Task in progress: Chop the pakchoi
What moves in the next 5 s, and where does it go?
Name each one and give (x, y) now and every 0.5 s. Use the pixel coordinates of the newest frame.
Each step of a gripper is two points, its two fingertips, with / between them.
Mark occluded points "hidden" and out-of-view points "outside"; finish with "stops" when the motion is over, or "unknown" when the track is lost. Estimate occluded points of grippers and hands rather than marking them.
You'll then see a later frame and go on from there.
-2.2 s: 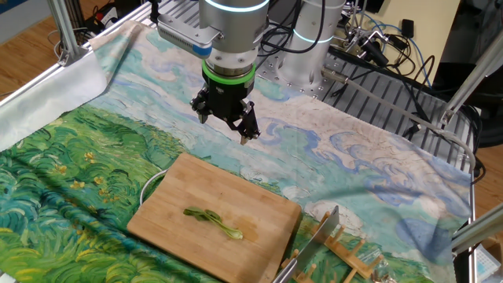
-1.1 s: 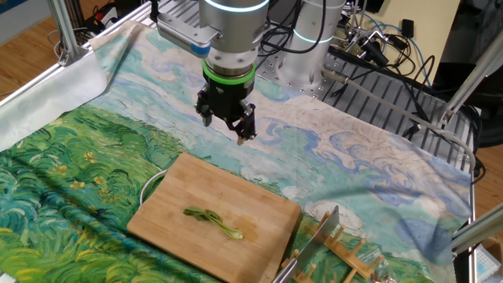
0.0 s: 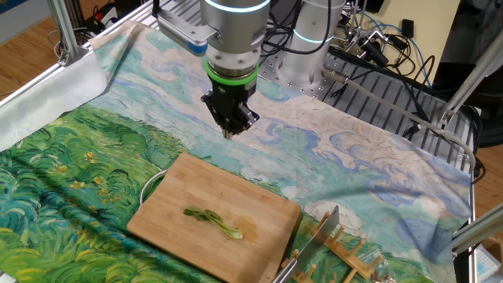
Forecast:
gripper: (229, 134)/(229, 134) (237, 144)/(237, 144) (251, 160)/(251, 160) (259, 169)/(259, 169) (264, 178)/(264, 178) (264, 186)/(264, 186) (262, 188)/(262, 188) (262, 187)/(262, 187) (262, 188)/(262, 188) (263, 188)/(263, 188) (266, 191)/(266, 191)

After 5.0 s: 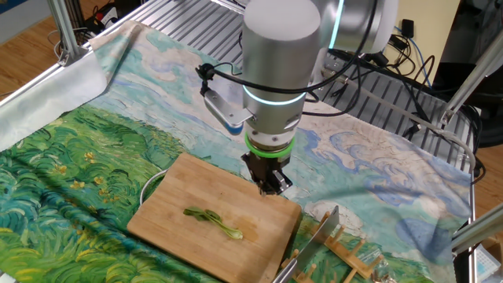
gripper: (266, 192)/(266, 192) (276, 207)/(267, 197) (289, 218)/(278, 204) (305, 227)/(294, 213) (315, 236)/(304, 221) (318, 244)/(306, 229) (316, 251)/(304, 236) (315, 254)/(303, 240) (314, 255)/(303, 241) (312, 252)/(306, 244) (311, 251)/(306, 244)

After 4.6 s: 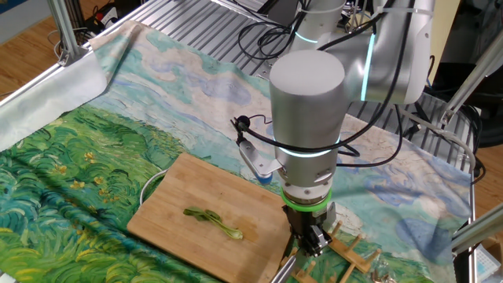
steel cleaver: (306, 243) (306, 242) (306, 242) (306, 242) (306, 242) (307, 243) (308, 244) (309, 246) (310, 250) (316, 251) (318, 246)
gripper: (312, 252)/(306, 244) (311, 251)/(306, 244) (311, 251)/(306, 244) (311, 252)/(306, 245) (311, 251)/(306, 244) (312, 252)/(307, 245) (314, 256)/(308, 249) (314, 258)/(309, 251) (313, 257)/(312, 256) (317, 257)/(317, 257) (320, 249)/(319, 248)

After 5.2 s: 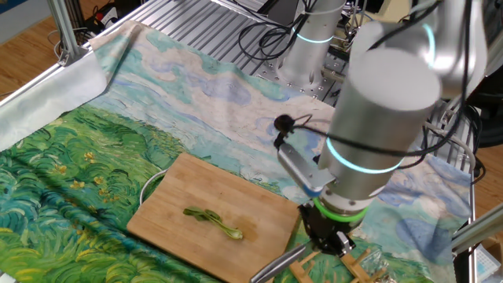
steel cleaver: (318, 242) (314, 228) (303, 222) (271, 228) (255, 233) (247, 240) (244, 242) (244, 242) (240, 237) (236, 232) (233, 233)
gripper: (319, 246)/(319, 246) (320, 234)/(320, 234) (312, 221)/(311, 220) (288, 219)/(288, 219) (256, 226)/(255, 225) (248, 232)/(247, 232) (249, 244)/(249, 244) (249, 246)/(248, 246) (248, 244)/(248, 244) (243, 232)/(243, 232) (239, 233)/(239, 233)

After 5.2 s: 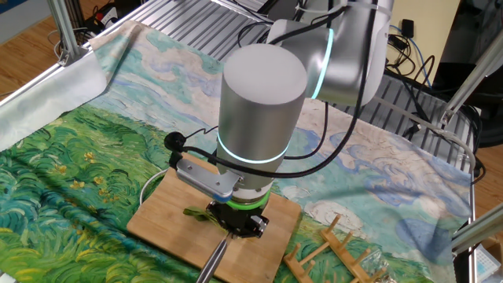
steel cleaver: (232, 233) (230, 233) (230, 235) (230, 233) (230, 227) stops
gripper: (235, 234)/(235, 234) (235, 234)/(235, 234) (235, 233)/(234, 233) (234, 230)/(233, 230) (235, 224)/(235, 223) (232, 223)/(232, 223) (231, 226)/(231, 226) (231, 228)/(231, 228) stops

